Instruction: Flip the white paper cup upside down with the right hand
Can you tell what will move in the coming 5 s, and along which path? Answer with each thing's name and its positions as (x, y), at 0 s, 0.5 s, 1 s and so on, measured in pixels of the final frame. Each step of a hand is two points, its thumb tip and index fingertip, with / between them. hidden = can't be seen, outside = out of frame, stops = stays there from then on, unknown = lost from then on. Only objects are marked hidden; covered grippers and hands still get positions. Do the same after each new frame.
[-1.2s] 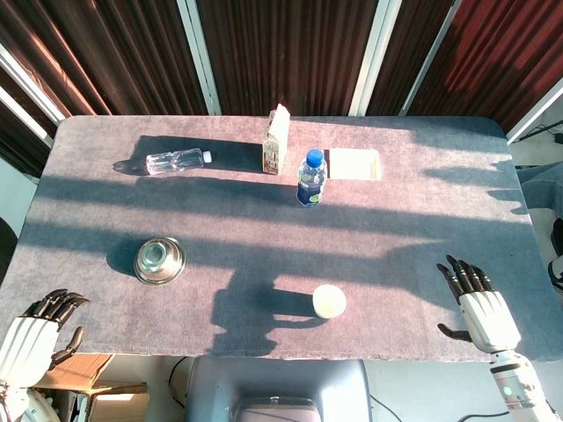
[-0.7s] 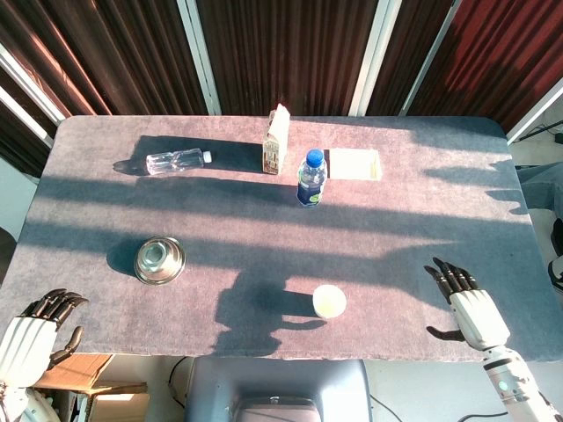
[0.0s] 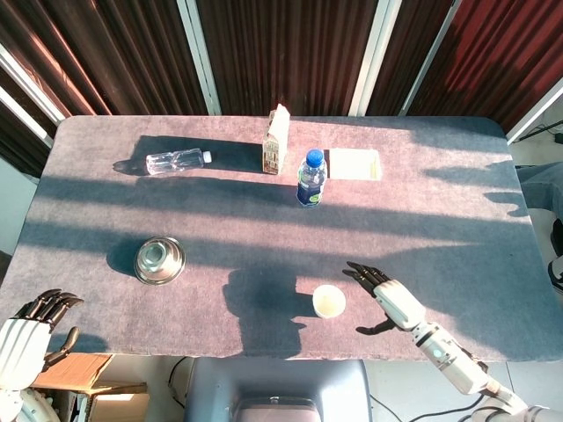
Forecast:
white paper cup: (329, 302) (329, 302) (330, 297) (343, 281) (356, 266) (354, 266) (350, 267) (350, 267) (347, 268) (346, 267) (344, 263)
left robot hand: (76, 327)/(84, 301) (78, 328)/(85, 302) (80, 329)/(88, 303) (83, 330)/(92, 305) (85, 331)/(94, 306) (87, 331)/(96, 306) (89, 332)/(98, 307) stops
right robot hand: (356, 330)/(343, 271) (335, 323)/(322, 272) (329, 313)/(323, 277) (349, 295)/(334, 265) (359, 283)/(339, 260) (362, 282)/(339, 251) (365, 283)/(341, 242) (367, 277)/(349, 246) (363, 275)/(346, 247) (361, 273)/(338, 254) (361, 274)/(328, 265)

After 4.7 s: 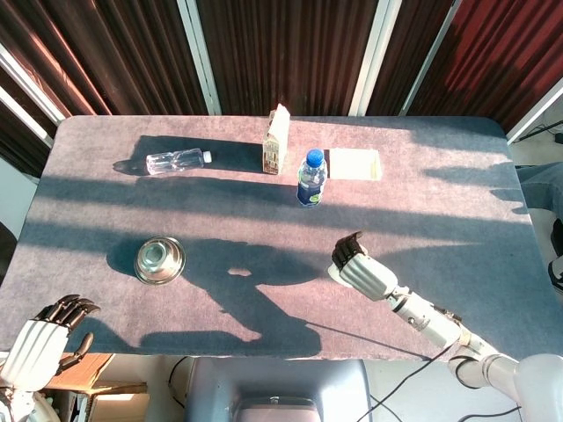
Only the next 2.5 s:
white paper cup: (347, 266) (343, 261) (340, 266) (335, 276) (332, 281) (332, 281)
right robot hand: (361, 272)/(333, 258) (362, 275)/(325, 269) (359, 279)/(322, 273) (350, 287)/(315, 265) (382, 293)/(363, 250) (439, 294)/(440, 235)

